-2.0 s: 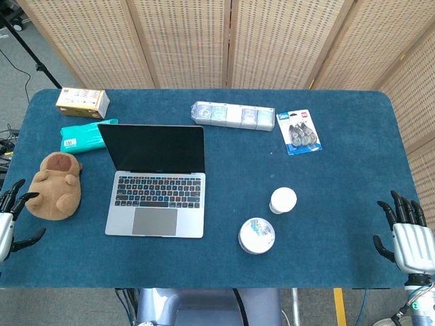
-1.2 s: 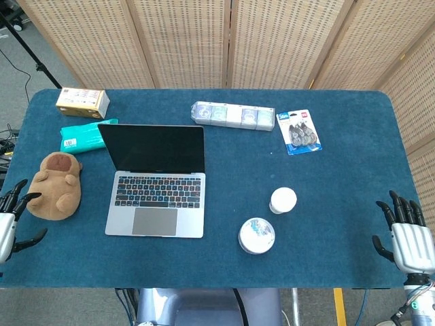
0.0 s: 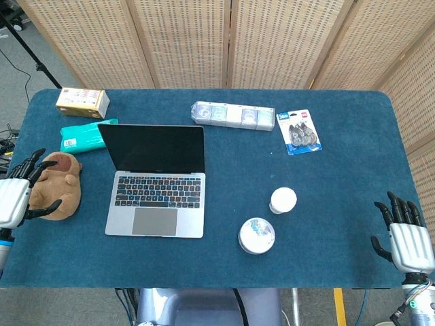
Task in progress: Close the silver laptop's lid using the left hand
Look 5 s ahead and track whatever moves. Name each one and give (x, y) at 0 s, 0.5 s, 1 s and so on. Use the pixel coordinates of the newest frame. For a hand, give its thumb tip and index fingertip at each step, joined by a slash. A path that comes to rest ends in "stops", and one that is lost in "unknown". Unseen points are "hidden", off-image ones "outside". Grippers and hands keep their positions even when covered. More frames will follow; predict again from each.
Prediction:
left robot hand: (61, 200)/(57, 162) (73, 172)/(76, 130) (92, 154)/(94, 112) (133, 161)/(140, 120) (130, 160)/(139, 121) (130, 161)/(140, 122) (132, 162)/(141, 124) (132, 161)/(141, 123) (136, 164)/(145, 127) (137, 167)/(145, 132) (137, 168)/(145, 136)

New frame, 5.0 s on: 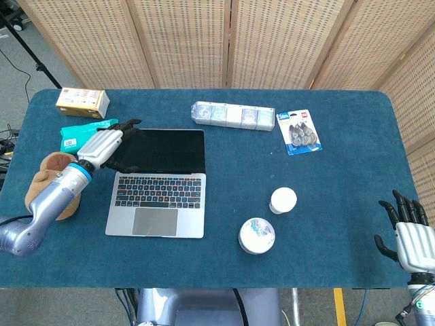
silver laptop: (155, 183) (157, 185) (156, 189) (156, 194) (156, 199) (157, 204) stops
left robot hand: (137, 168)/(145, 136) (140, 170)/(148, 139) (143, 175)/(150, 141) (144, 188)/(152, 154) (147, 197)/(157, 164) (151, 208)/(161, 178) (154, 220)/(163, 193) (155, 235)/(167, 206) (154, 247)/(166, 217) (150, 257)/(162, 228) (147, 263)/(159, 235)
right robot hand: (377, 236)/(379, 201) (377, 236)/(379, 201) (377, 236)/(379, 201) (377, 236)/(380, 201) (377, 236)/(381, 202) (380, 236)/(384, 202) (397, 234)/(405, 200) (416, 232)/(431, 198) (421, 232)/(434, 198) stops

